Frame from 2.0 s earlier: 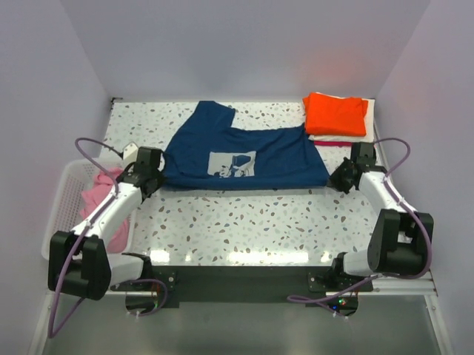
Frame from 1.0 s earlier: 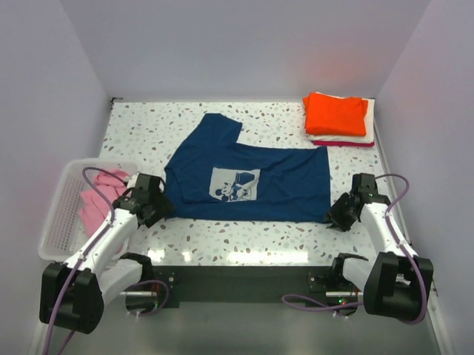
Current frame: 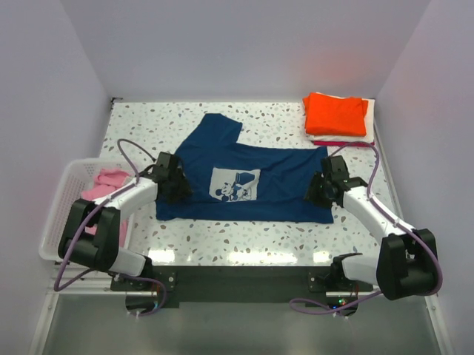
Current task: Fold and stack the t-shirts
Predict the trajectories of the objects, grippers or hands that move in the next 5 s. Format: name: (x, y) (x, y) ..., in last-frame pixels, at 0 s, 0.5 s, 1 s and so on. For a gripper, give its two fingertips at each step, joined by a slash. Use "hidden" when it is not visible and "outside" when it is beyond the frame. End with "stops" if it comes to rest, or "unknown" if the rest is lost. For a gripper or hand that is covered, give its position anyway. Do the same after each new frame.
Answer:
robot's left gripper: (180, 199)/(191, 193) (192, 187)/(192, 186) (196, 174)/(196, 174) (198, 161)/(198, 161) (199, 159)/(199, 159) (200, 159)/(200, 159) (200, 160)/(200, 160) (200, 160)/(200, 160) (196, 159)/(196, 159) (198, 153)/(198, 153) (178, 159)/(193, 152)
robot's right gripper: (304, 200)/(314, 203) (306, 209)/(315, 213) (307, 211)/(316, 215) (309, 213)/(318, 218) (319, 187)/(329, 192) (321, 189)/(328, 193) (321, 191)/(325, 193) (326, 194)/(326, 194) (336, 198)/(336, 198) (334, 201)/(334, 201) (327, 187)/(343, 198)

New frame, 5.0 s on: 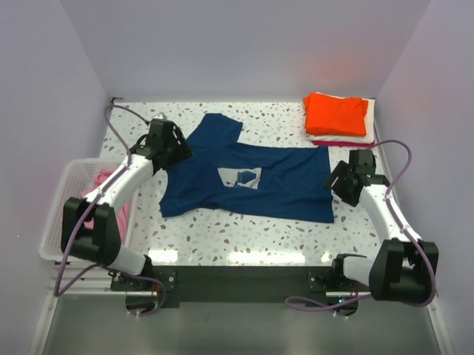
robot's left gripper: (176, 161)/(191, 153) (165, 191)/(178, 182) (162, 193)/(176, 184) (167, 196)/(182, 189) (182, 177)/(195, 173) (183, 166)/(190, 164) (181, 166)/(189, 164) (184, 166)/(188, 165) (188, 166)/(188, 166) (188, 164)/(188, 164) (189, 153)/(189, 153)
robot's right gripper: (326, 188)/(342, 199) (319, 216)/(330, 226) (324, 221)/(325, 222) (335, 217)/(335, 217) (328, 207)/(335, 213) (283, 168)/(290, 169) (235, 161)/(240, 161) (217, 162)/(223, 161) (213, 163)/(219, 163) (216, 164)/(216, 164) (223, 162)/(223, 162)

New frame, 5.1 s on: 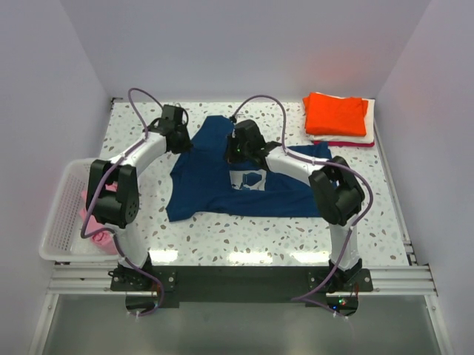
navy blue printed t-shirt: (247, 177) (247, 177) (247, 177) (247, 176) (247, 176) (247, 176) (247, 177) (247, 177) (247, 184) (247, 190) (247, 192)
robot's left gripper: (189, 149)/(189, 149) (194, 136)/(194, 136) (197, 141)/(197, 141) (200, 135)/(200, 135) (192, 139)/(204, 136) (174, 178)/(183, 173) (185, 189)/(189, 186) (176, 190)/(180, 188) (171, 199)/(175, 196) (168, 195)/(177, 190) (192, 122)/(204, 119)
robot's right gripper: (225, 157)/(225, 157) (231, 156)/(231, 156) (235, 153)/(235, 153) (239, 151)/(239, 151) (238, 151)/(248, 150) (269, 172)/(287, 174) (298, 191)/(315, 197) (305, 192)/(320, 200) (303, 201)/(318, 210) (307, 205)/(323, 215) (298, 152)/(312, 158)

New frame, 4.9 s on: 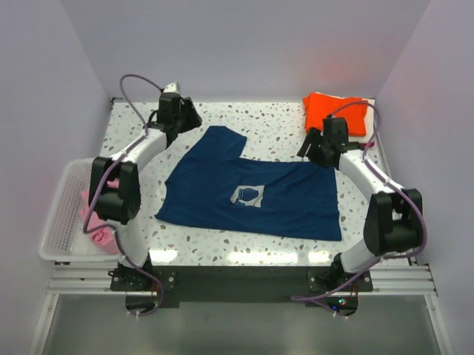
robot's left gripper: (189, 124)/(201, 119) (206, 121)/(217, 122) (209, 124)/(219, 125) (206, 126)/(219, 127) (208, 127)/(218, 128) (210, 130)/(219, 130) (208, 128)/(216, 128) (210, 129)/(218, 129) (215, 128)/(215, 128) (208, 120)/(208, 120) (202, 117)/(202, 117)
robot's right gripper: (299, 154)/(313, 161) (297, 145)/(311, 150) (298, 146)/(312, 151) (298, 147)/(312, 152) (299, 148)/(313, 153) (299, 148)/(313, 152) (299, 148)/(313, 152) (299, 147)/(313, 152) (300, 147)/(314, 152) (307, 153)/(321, 158) (320, 156)/(331, 162)

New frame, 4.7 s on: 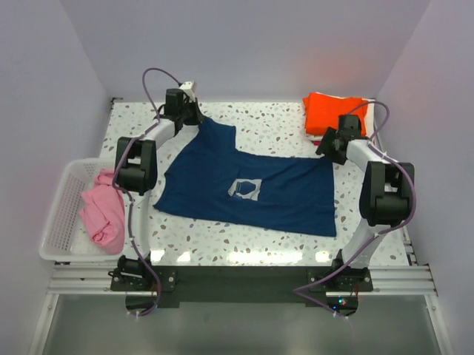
robot's right gripper: (318, 154)/(331, 160) (321, 156)/(329, 161) (327, 156)/(333, 160) (328, 169)/(333, 172) (326, 175)/(331, 178) (326, 176)/(329, 177) (325, 176)/(329, 178) (325, 177)/(329, 179) (326, 178)/(327, 178) (327, 178)/(327, 178) (331, 180)/(331, 180)

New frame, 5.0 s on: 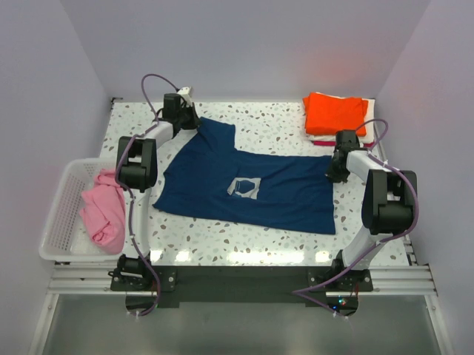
robot's right gripper: (332, 181)/(332, 181) (334, 182)/(334, 182) (335, 184)/(336, 184) (333, 178)/(340, 182) (328, 193)/(334, 196) (327, 192)/(332, 195) (328, 198)/(330, 198) (331, 202)/(331, 202) (334, 205)/(337, 207) (330, 152)/(336, 156) (328, 157)/(334, 161)

